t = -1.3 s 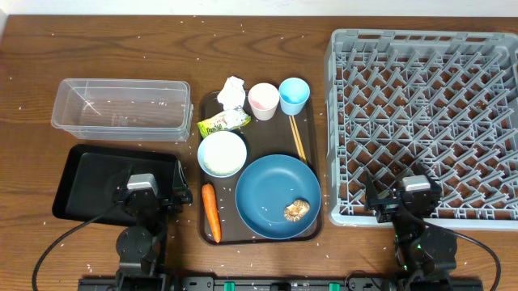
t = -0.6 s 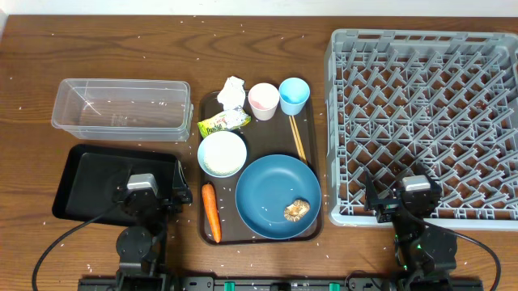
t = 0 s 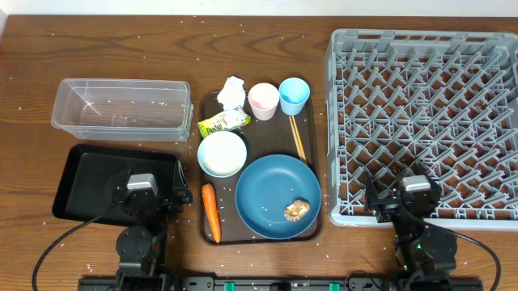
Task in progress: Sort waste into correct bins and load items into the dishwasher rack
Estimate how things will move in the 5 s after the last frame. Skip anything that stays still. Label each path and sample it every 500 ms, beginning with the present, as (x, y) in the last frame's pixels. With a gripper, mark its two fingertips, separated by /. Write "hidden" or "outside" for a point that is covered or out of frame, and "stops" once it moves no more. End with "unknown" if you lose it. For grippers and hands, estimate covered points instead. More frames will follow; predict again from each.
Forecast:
pink cup: (264, 101) (264, 101) (264, 101) (264, 101) (264, 101) (264, 101) (264, 101) (263, 106) (261, 102) (280, 99) (299, 113)
robot's left gripper: (135, 167)/(178, 163) (135, 167)/(178, 163) (152, 159)/(195, 164) (145, 131)/(193, 139) (162, 108)/(205, 108) (207, 85)/(247, 92) (238, 90)/(264, 96) (247, 106)/(259, 109) (252, 101)/(252, 101) (270, 90)/(271, 90) (299, 103)/(300, 103)
robot's right gripper: (368, 173)/(413, 166) (368, 173)/(413, 166) (363, 170)/(407, 161) (363, 153)/(408, 139) (355, 116)/(398, 110) (354, 115)/(396, 110) (354, 124)/(396, 122) (354, 126)/(396, 124) (354, 128)/(396, 125) (348, 106)/(383, 101) (321, 126)/(334, 93)

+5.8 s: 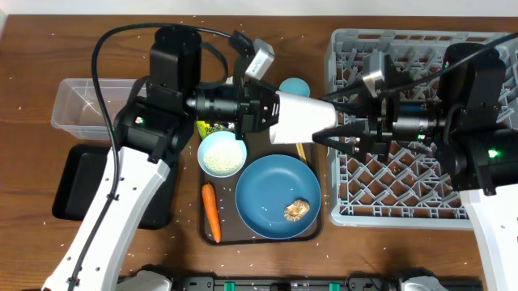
pink cup: (301, 118) (304, 116) (329, 107) (417, 106) (479, 128) (463, 131) (450, 129) (445, 133) stops
light blue cup: (294, 95) (294, 95) (294, 95) (294, 95) (294, 95) (294, 95) (294, 95) (294, 95) (294, 95) (288, 99) (281, 95)
robot's left gripper: (302, 107)/(302, 108) (296, 90)/(303, 110) (290, 81)/(302, 102) (297, 91)/(307, 113) (298, 91)/(306, 114) (298, 92)/(306, 114) (288, 92)/(303, 110) (264, 74)/(289, 85) (266, 85)/(289, 89) (271, 100)/(281, 101) (269, 100)/(269, 100)
robot's right gripper: (314, 133)/(317, 107) (314, 130)/(320, 110) (332, 123)/(343, 108) (431, 108)/(448, 118) (488, 132)/(499, 150) (469, 124)/(477, 141) (459, 108)/(469, 132) (451, 106)/(471, 127) (434, 126)/(458, 145) stops

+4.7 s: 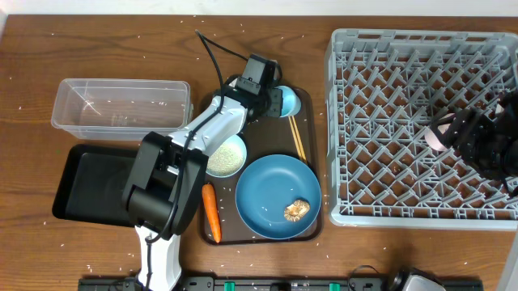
light blue cup: (285, 102) (278, 90) (287, 94) (290, 99) (292, 103) (293, 104) (313, 100) (359, 104) (414, 115) (437, 121) (413, 118)
robot's left gripper: (271, 100)/(275, 101) (265, 86)/(266, 86) (277, 86)/(278, 86) (285, 98)/(285, 98) (289, 102)/(289, 102) (290, 102)/(290, 103) (288, 95)/(290, 100) (280, 89)/(282, 94) stops
robot's right gripper: (434, 126)/(459, 146) (434, 126)/(461, 146) (369, 111)/(393, 104) (317, 133)/(333, 102) (303, 123)/(314, 91) (297, 122)/(301, 99) (304, 121)/(313, 100) (385, 106)/(405, 103) (452, 122)/(472, 137) (429, 121)/(447, 134) (410, 120)/(427, 132)

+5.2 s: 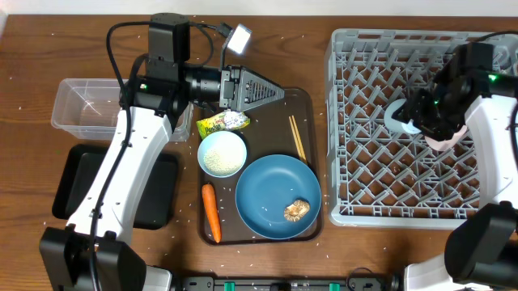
light blue cup: (403, 117) (401, 131) (402, 135) stops
robot's left gripper: (280, 88)/(283, 93) (280, 88)/(283, 93) (279, 84)/(286, 89) (220, 111)/(243, 109) (203, 125)/(226, 123) (222, 112)/(243, 114) (239, 117)/(254, 121) (243, 114)/(259, 119) (237, 118)/(252, 125) (242, 123)/(243, 123) (221, 82)/(222, 82)
robot's right gripper: (398, 117)/(416, 128) (395, 124)/(419, 138) (394, 108)/(425, 125) (400, 109)/(436, 122) (399, 109)/(434, 122) (398, 112)/(432, 124) stops

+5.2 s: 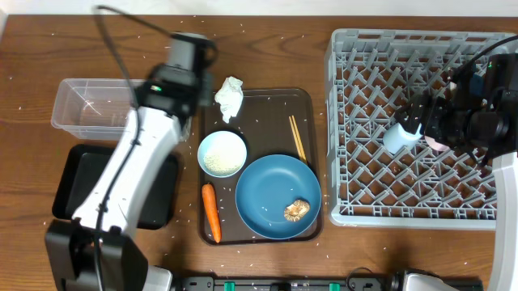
crumpled white napkin: (230, 98) (230, 98) (230, 98) (230, 98) (230, 98) (230, 101) (229, 103) (197, 93) (156, 107) (159, 112) (159, 110)
robot's left gripper: (181, 80)/(182, 80) (138, 86)/(138, 85) (141, 79)/(144, 65) (166, 57)/(186, 46) (222, 79)/(242, 83) (225, 91)/(239, 94) (231, 98)/(232, 98) (183, 78)/(184, 78) (139, 96)/(148, 90) (140, 100)/(163, 89) (174, 141)/(199, 136)

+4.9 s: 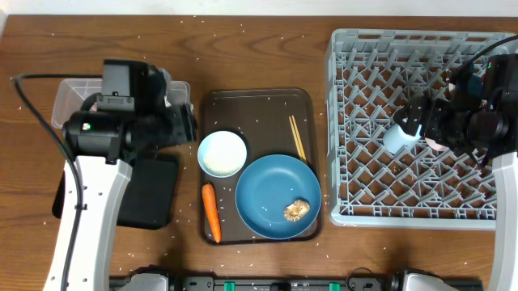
orange carrot: (211, 212) (211, 212) (211, 212) (211, 212) (212, 212) (212, 211) (188, 203) (144, 186) (139, 183) (145, 183) (146, 183)
robot's left gripper: (171, 132)/(197, 127) (196, 185)/(218, 179) (201, 206)/(221, 200) (205, 206)/(220, 203) (206, 213)/(222, 209) (210, 208)/(219, 206) (187, 195)/(197, 192) (126, 183)/(131, 175) (131, 191)/(141, 170) (154, 146)/(180, 131) (227, 138)/(248, 142)

